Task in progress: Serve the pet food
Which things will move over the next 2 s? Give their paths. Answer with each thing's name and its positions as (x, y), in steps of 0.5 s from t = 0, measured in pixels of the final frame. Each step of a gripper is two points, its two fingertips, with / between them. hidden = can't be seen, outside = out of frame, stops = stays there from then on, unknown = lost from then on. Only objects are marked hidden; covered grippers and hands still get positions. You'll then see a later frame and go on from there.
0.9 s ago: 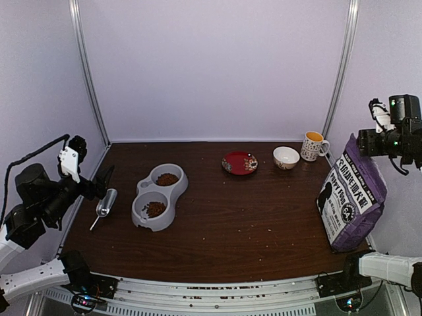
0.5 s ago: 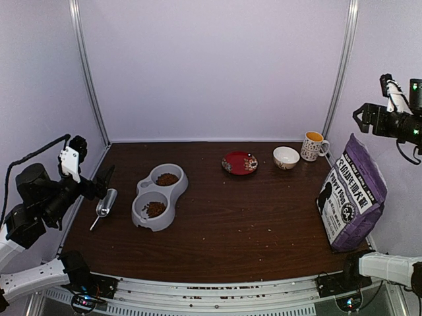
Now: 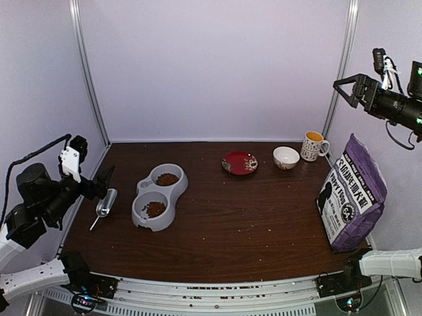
robot's left gripper: (87, 151)/(114, 166) (86, 151)/(113, 165) (88, 153)/(116, 165) (93, 160)/(119, 166) (99, 165)/(125, 170)
robot's right gripper: (332, 85)/(351, 93) (271, 109)/(297, 109) (261, 148)/(288, 147) (259, 160)/(286, 158) (257, 166)/(283, 163)

